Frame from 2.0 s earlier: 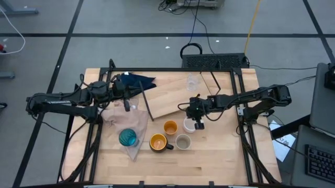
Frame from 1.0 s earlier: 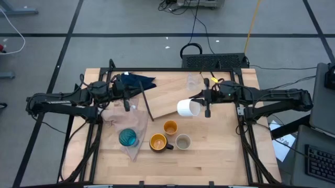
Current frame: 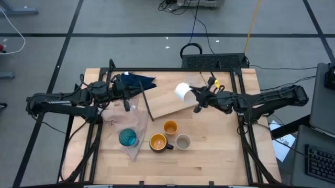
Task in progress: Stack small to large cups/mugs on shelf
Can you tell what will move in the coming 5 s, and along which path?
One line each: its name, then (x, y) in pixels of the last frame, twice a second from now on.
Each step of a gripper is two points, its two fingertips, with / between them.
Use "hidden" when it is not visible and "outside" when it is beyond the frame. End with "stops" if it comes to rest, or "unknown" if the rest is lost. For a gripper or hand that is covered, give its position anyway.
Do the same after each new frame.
white mug: (185, 92) (184, 91) (182, 89) (181, 87) (179, 84) (177, 84) (176, 87) (177, 88) stops
robot's right gripper: (189, 87)/(189, 87) (184, 99)/(184, 99) (195, 88)/(195, 88) (181, 79)/(181, 79) (177, 75)/(177, 75) (177, 77)/(177, 77) (176, 80)/(176, 80) stops

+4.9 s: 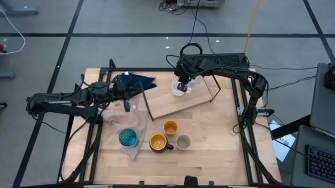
robot's left gripper: (141, 88)/(141, 89) (141, 88)/(141, 89) (141, 88)/(141, 89) (141, 88)/(141, 89) (141, 89)/(141, 89) (141, 89)/(141, 89) (141, 89)/(141, 89) (141, 89)/(141, 90) (141, 88)/(141, 89) (145, 93)/(145, 93) (162, 98)/(162, 99)
robot's right gripper: (179, 80)/(179, 80) (178, 80)/(179, 80) (179, 81)/(179, 80) (178, 82)/(178, 81) (175, 79)/(176, 77) (177, 76)/(178, 73) (186, 91)/(186, 86) (202, 111)/(201, 107) (201, 117)/(200, 113) stops

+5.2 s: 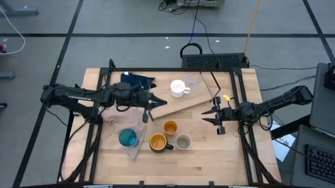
robot's left gripper: (168, 103)/(168, 104) (173, 107)/(172, 112) (170, 110)/(171, 117) (170, 119)/(170, 125) (168, 118)/(169, 123) (169, 119)/(169, 124) (170, 120)/(170, 125) (171, 120)/(172, 125) (172, 120)/(173, 125) (172, 122)/(172, 125) (173, 120)/(173, 120)

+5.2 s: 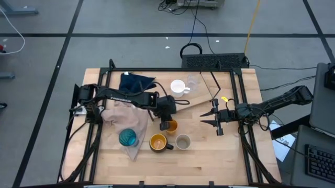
orange cup: (170, 126) (175, 123) (172, 114) (168, 101) (164, 88) (162, 83) (162, 88) stops
robot's left gripper: (173, 120)/(173, 120) (177, 116)/(177, 116) (174, 107)/(174, 107) (169, 97)/(169, 97) (164, 79)/(164, 80) (161, 75)/(161, 75) (161, 80)/(161, 80) stops

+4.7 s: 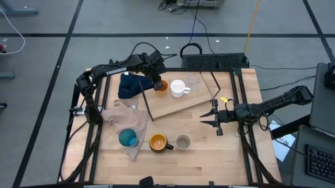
robot's left gripper: (161, 81)/(161, 81) (161, 81)/(161, 81) (162, 82)/(162, 83) (160, 80)/(162, 85) (163, 76)/(164, 81) (135, 74)/(136, 82) (114, 85)/(116, 92) (120, 98)/(121, 104) (123, 103)/(124, 109) stops
robot's right gripper: (200, 121)/(200, 117) (200, 121)/(200, 117) (200, 121)/(200, 117) (200, 121)/(200, 117) (200, 121)/(200, 117) (201, 120)/(200, 116) (202, 118)/(202, 114) (203, 118)/(202, 114) (203, 117)/(203, 113) (199, 117)/(198, 113) (187, 126)/(186, 122)

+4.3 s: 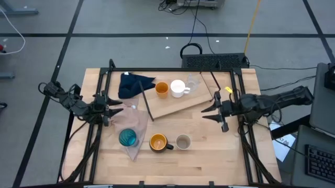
robot's right gripper: (202, 116)/(202, 112) (191, 122)/(190, 118) (186, 130)/(185, 126) (184, 134)/(183, 131) (184, 136)/(183, 132) (182, 138)/(182, 134) (182, 139)/(181, 133) (183, 140)/(181, 134) (183, 140)/(182, 135) (184, 141)/(182, 136) (182, 137)/(182, 137)

